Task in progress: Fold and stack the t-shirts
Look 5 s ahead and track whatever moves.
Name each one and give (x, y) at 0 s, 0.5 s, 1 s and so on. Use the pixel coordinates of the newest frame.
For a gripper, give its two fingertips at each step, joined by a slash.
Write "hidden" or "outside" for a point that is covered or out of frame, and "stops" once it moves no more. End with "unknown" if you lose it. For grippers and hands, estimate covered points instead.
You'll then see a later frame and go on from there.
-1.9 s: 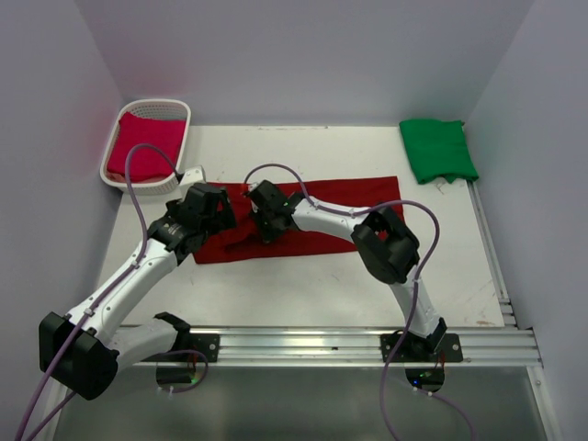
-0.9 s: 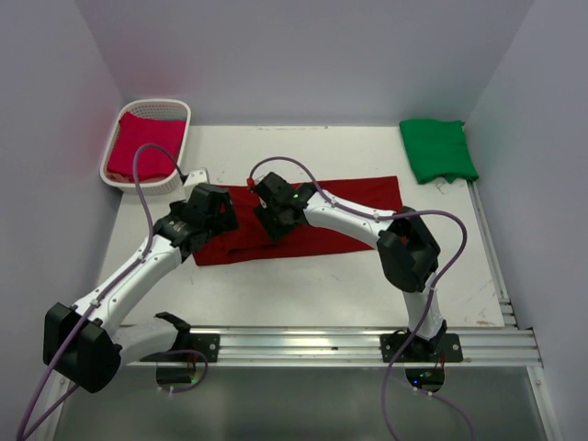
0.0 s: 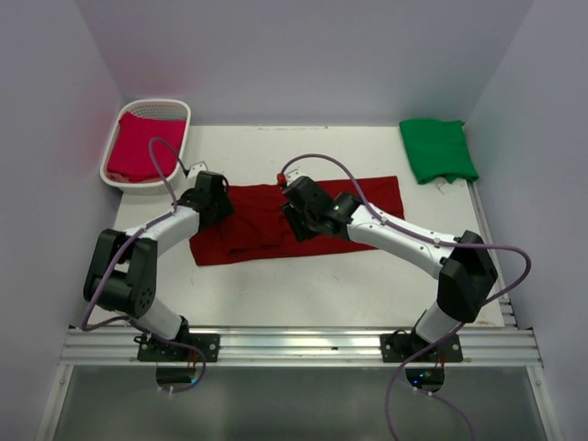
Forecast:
robot's left gripper: (207, 218)/(226, 209) (210, 211)/(224, 204) (209, 209)/(214, 206) (209, 201)/(210, 201) (199, 192)/(215, 184) (209, 187)/(223, 180) (243, 204)/(243, 204) (243, 223)/(243, 223) (246, 201)/(246, 201) (273, 169)/(273, 169) (295, 171)/(295, 171)
robot's right gripper: (297, 232)/(308, 227) (309, 231)/(318, 227) (311, 232)/(319, 228) (316, 230)/(323, 227) (331, 221)/(338, 218) (364, 204)/(364, 204) (370, 201)/(370, 201) (365, 201)/(365, 201) (362, 223)/(362, 223) (322, 270)/(322, 270) (311, 297)/(311, 297)

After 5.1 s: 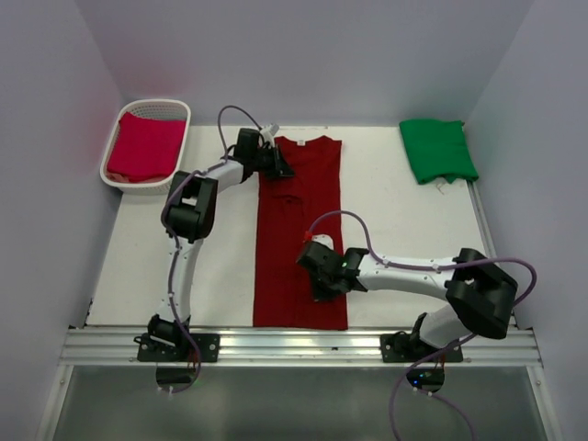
dark red t-shirt: (300, 233) (300, 233) (300, 233) (300, 233) (300, 233) (300, 233) (300, 221) (300, 205) (300, 200) (300, 193) (300, 193)
robot's left gripper: (295, 172)/(295, 172) (246, 167)/(264, 164) (251, 285)/(268, 284) (249, 311)/(265, 308) (262, 318)/(268, 316) (259, 316)/(259, 316) (269, 278)/(269, 278) (264, 245)/(264, 245) (266, 223)/(266, 223) (255, 181)/(277, 178) (237, 192)/(264, 187)
robot's right gripper: (316, 296)/(316, 296) (318, 273)/(341, 270) (334, 296)/(352, 298) (335, 315)/(349, 319) (337, 323)/(338, 323) (337, 319)/(337, 319) (329, 290)/(329, 290) (341, 243)/(341, 243) (333, 223)/(333, 223) (324, 173)/(350, 178) (338, 191)/(367, 197)

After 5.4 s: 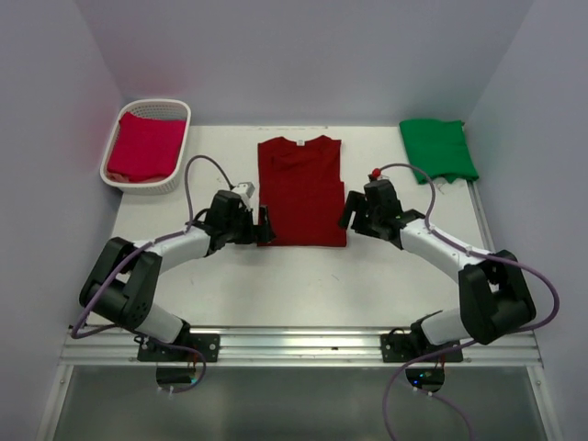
dark red t-shirt: (300, 193) (300, 193) (300, 193) (300, 195) (300, 206) (300, 226) (300, 221) (301, 209) (302, 195) stops
robot's left gripper: (249, 237)/(275, 235) (255, 238)/(276, 235) (259, 238)/(274, 235) (265, 241)/(266, 240) (265, 254)/(265, 254) (259, 275)/(259, 275) (257, 248)/(257, 248) (258, 200)/(258, 200) (251, 144)/(274, 137) (243, 175)/(267, 168) (245, 199)/(269, 193)
robot's right gripper: (339, 223)/(360, 228) (336, 238)/(350, 245) (335, 239)/(346, 244) (340, 241)/(340, 241) (344, 241)/(344, 241) (345, 263)/(345, 263) (346, 242)/(346, 242) (344, 197)/(344, 197) (327, 146)/(355, 152) (337, 171)/(363, 180) (330, 188)/(351, 198)

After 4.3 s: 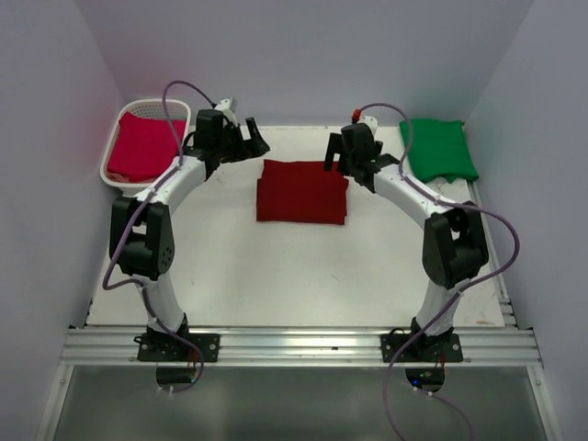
dark red t-shirt: (302, 192) (302, 192) (302, 192) (302, 192) (302, 192) (299, 194) (305, 205) (348, 182) (410, 139) (439, 111) (410, 106)
robot's left gripper: (244, 153)/(268, 147) (242, 198)/(266, 191) (267, 196)/(282, 195) (309, 174)/(309, 174) (310, 197)/(310, 197) (307, 200)/(307, 200) (297, 204)/(297, 204) (249, 180)/(264, 178) (248, 226)/(259, 225) (252, 233)/(261, 231) (255, 236)/(263, 235)
robot's right gripper: (331, 162)/(360, 167) (335, 186)/(358, 196) (328, 186)/(349, 197) (328, 186)/(348, 196) (323, 188)/(343, 197) (313, 202)/(314, 202) (320, 213)/(321, 214) (351, 173)/(351, 174) (424, 123)/(424, 125) (455, 87)/(455, 88) (408, 86)/(408, 88)

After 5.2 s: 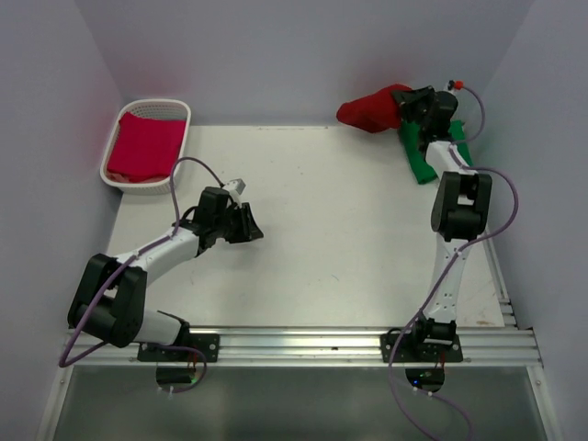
dark red t-shirt: (379, 109) (415, 108) (437, 92) (448, 91) (441, 118) (440, 135) (444, 123) (435, 130) (435, 136) (434, 140) (433, 148)
robot's right gripper: (394, 91)/(395, 93) (431, 90)/(431, 92) (437, 66)/(437, 67) (450, 75)/(451, 77) (449, 93)/(450, 94) (445, 119)/(445, 120) (448, 105)/(449, 107) (440, 127)/(440, 128) (437, 138)/(437, 140) (440, 144)/(440, 146) (433, 149)/(438, 175)

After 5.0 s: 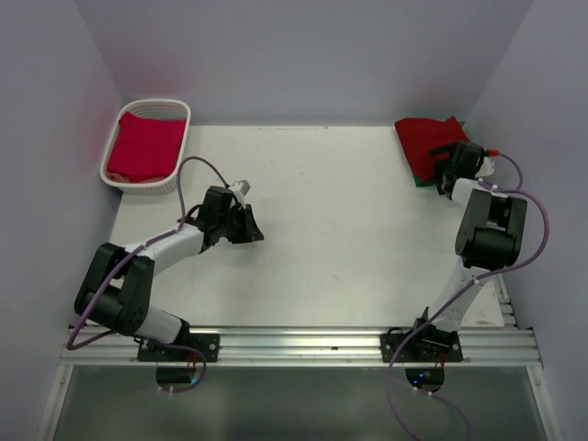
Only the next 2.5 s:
robot's left gripper: (260, 238)/(263, 237) (261, 241)/(263, 241) (260, 240)/(262, 240) (250, 223)/(262, 222) (235, 217)/(261, 215) (227, 221)/(254, 218)
robot's right gripper: (431, 151)/(437, 177) (425, 145)/(425, 145) (415, 151)/(415, 151) (397, 154)/(395, 168) (292, 202)/(314, 198) (316, 231)/(346, 220)

